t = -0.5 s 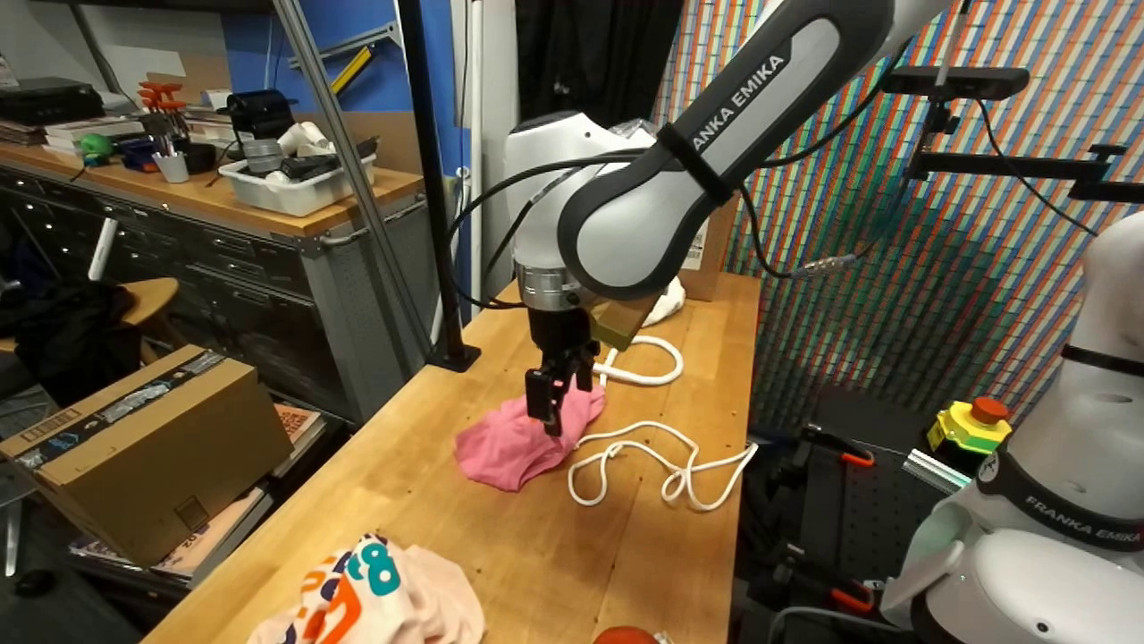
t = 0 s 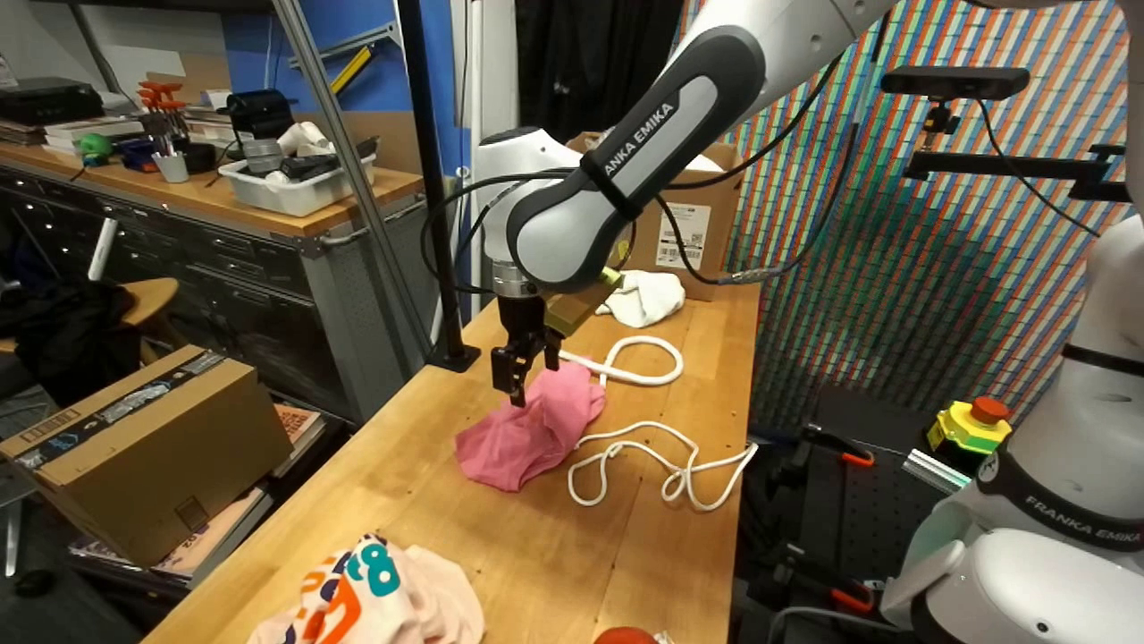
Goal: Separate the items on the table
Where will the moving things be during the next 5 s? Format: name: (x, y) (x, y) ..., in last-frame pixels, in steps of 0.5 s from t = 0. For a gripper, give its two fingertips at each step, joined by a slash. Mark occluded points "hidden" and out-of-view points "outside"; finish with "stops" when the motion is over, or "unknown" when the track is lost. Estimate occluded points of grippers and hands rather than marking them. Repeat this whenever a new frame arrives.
pink cloth: (529, 429) (529, 429) (529, 429) (529, 429) (529, 432) (519, 442) (484, 456) (442, 470) (406, 471) (400, 463) (404, 456)
gripper: (552, 369)/(522, 403) (553, 373)/(522, 403) (563, 379)/(532, 406) (567, 391)/(536, 418) (568, 404)/(538, 432) (559, 413)/(529, 441) (537, 427)/(505, 455) (492, 440)/(453, 468) (456, 440)/(411, 465) (452, 434)/(406, 459) (463, 406)/(414, 436)

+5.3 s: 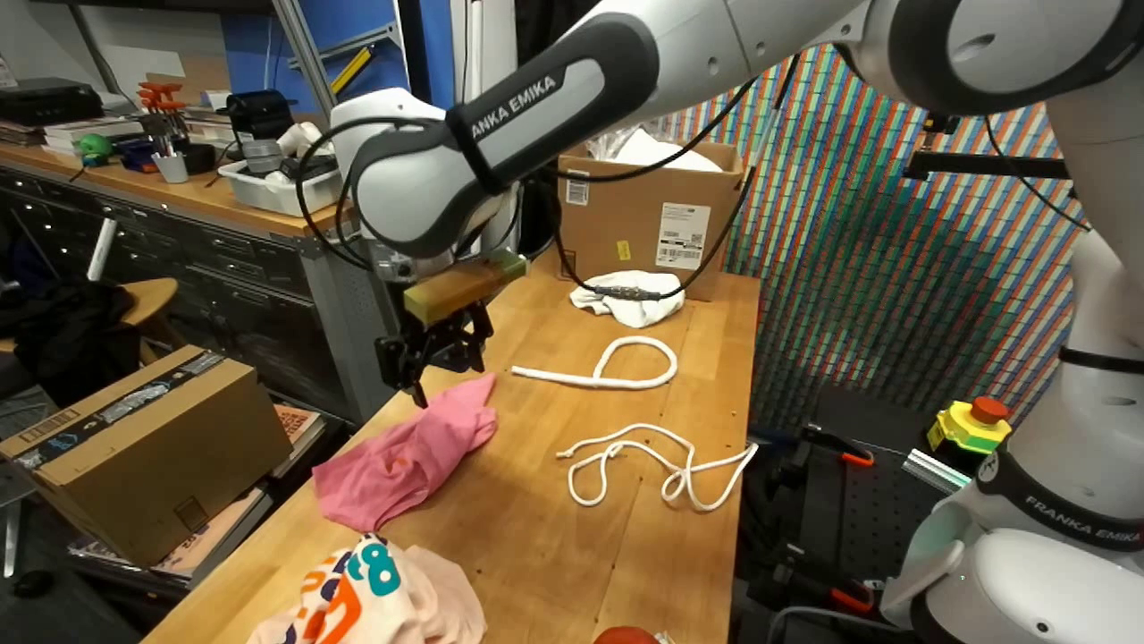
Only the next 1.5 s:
gripper: (479, 370)/(427, 403) (570, 300)/(525, 339) (664, 244)/(628, 272) (732, 217)/(712, 226)

